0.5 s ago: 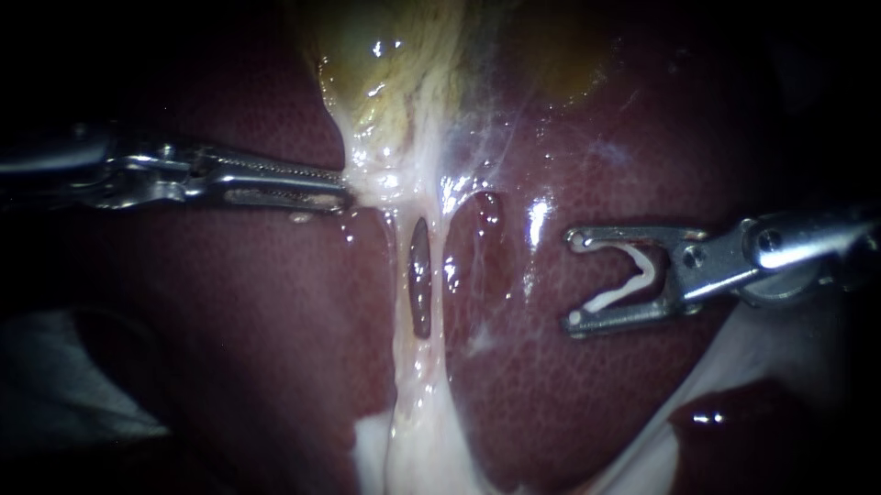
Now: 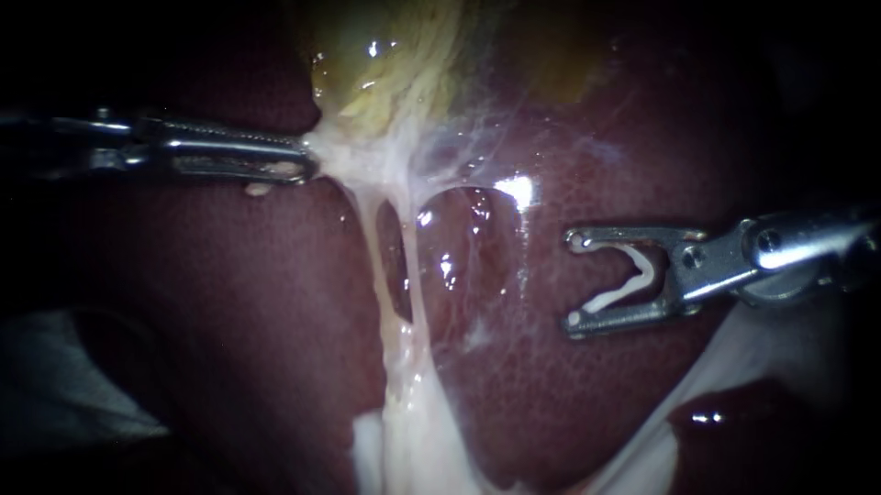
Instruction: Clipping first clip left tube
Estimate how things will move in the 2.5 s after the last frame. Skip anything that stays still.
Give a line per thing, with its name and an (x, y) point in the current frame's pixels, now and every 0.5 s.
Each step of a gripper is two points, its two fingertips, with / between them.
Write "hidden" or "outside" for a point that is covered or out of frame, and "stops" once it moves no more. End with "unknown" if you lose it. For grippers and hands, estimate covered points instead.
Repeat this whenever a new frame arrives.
white surgical clip: (622, 275) (529, 318) (452, 340) (437, 323) (410, 328) (393, 357)
right gripper: (570, 238)/(569, 326) (478, 279)/(475, 367) (404, 302)/(400, 387) (394, 290)/(389, 367) (365, 295)/(366, 372) (344, 331)/(352, 402)

